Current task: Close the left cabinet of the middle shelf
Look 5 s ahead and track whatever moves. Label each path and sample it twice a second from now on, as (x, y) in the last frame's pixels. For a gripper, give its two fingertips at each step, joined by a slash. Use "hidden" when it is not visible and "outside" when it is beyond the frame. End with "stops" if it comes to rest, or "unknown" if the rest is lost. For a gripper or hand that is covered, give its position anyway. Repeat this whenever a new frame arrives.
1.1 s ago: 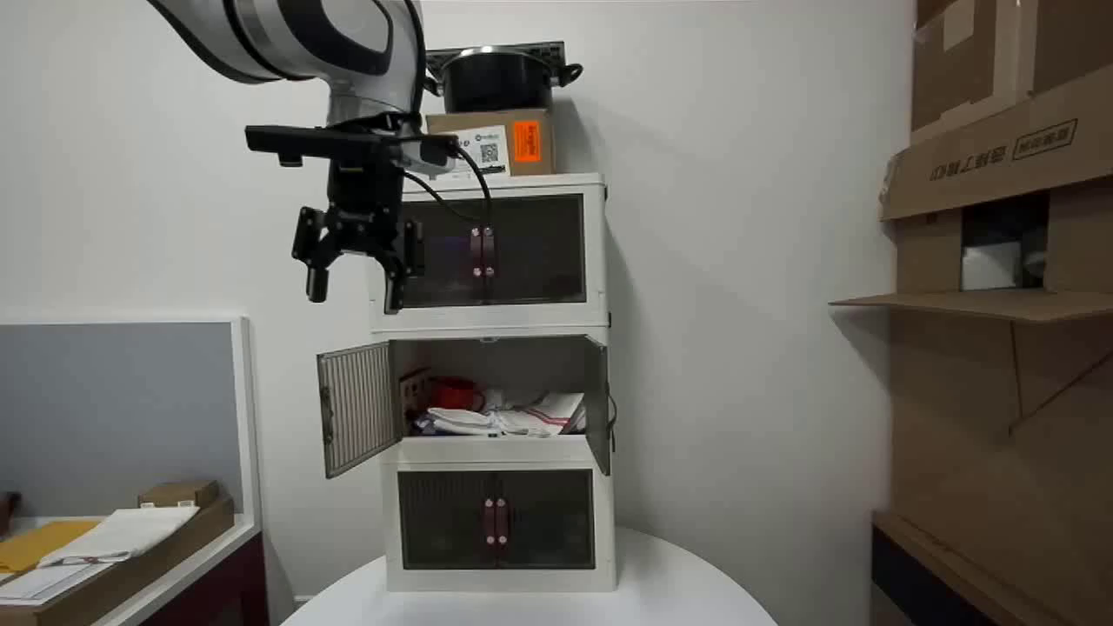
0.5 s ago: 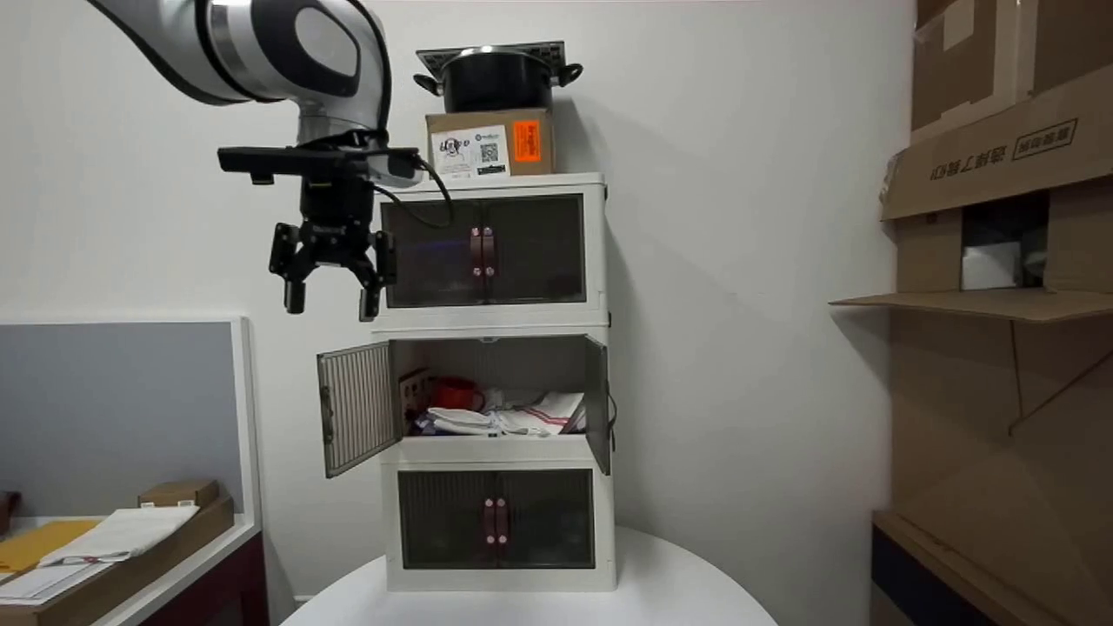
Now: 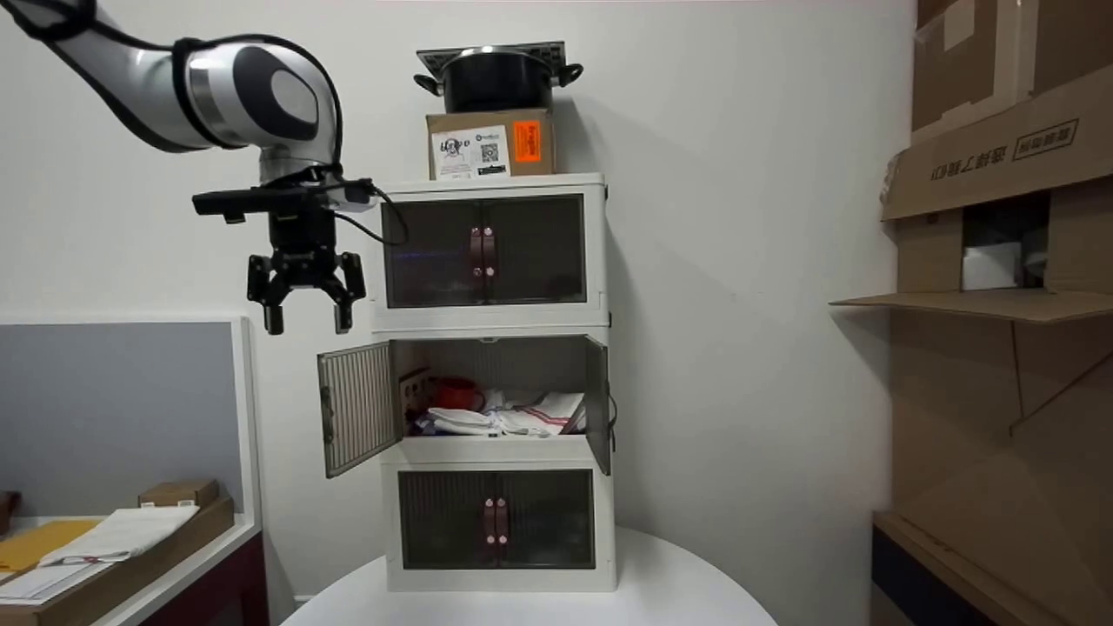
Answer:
translucent cabinet door: (358, 407) (358, 407) (358, 407) (381, 405) (404, 402) (428, 395) (435, 393) stops
gripper: (344, 334)/(283, 335) (349, 343)/(297, 342) (346, 351)/(299, 348) (384, 356)/(347, 362) (415, 339)/(391, 354) (410, 331)/(389, 342) (402, 344)/(368, 346) (439, 364)/(395, 368) (456, 357)/(416, 359) (469, 357)/(435, 359) (476, 352)/(444, 357)

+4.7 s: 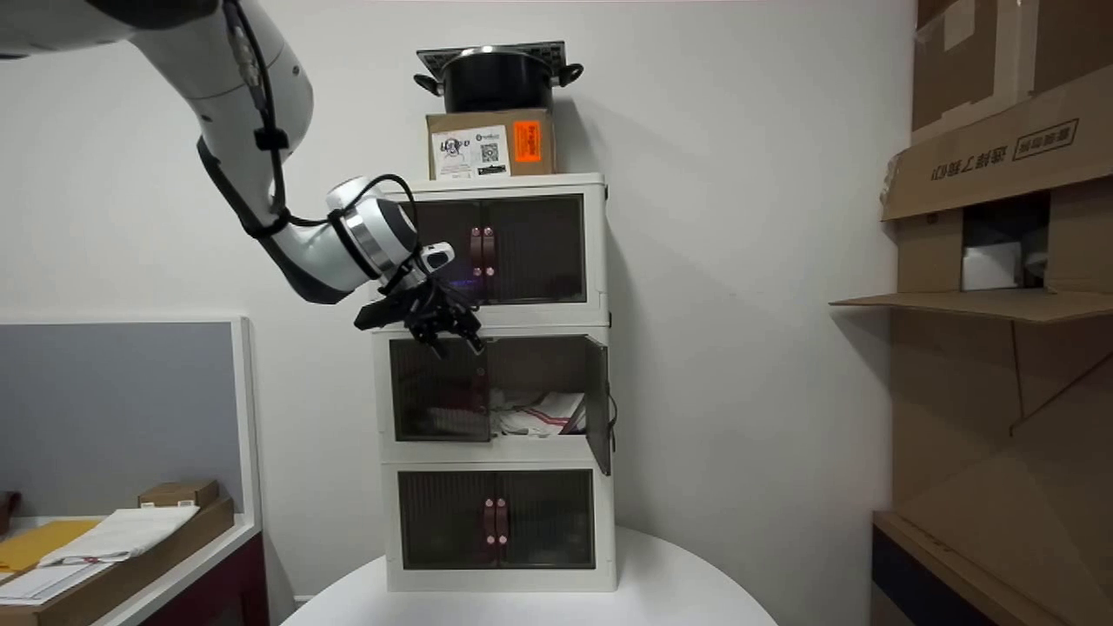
gripper: (480, 352)/(447, 357) (462, 350)/(428, 353) (443, 359)/(403, 359) (432, 377)/(385, 375) (429, 382)/(381, 380) (449, 400)/(402, 399) (461, 402)/(417, 403) (462, 386)/(420, 387) (470, 385)/(428, 389) (463, 390)/(420, 392) (447, 404)/(400, 404)

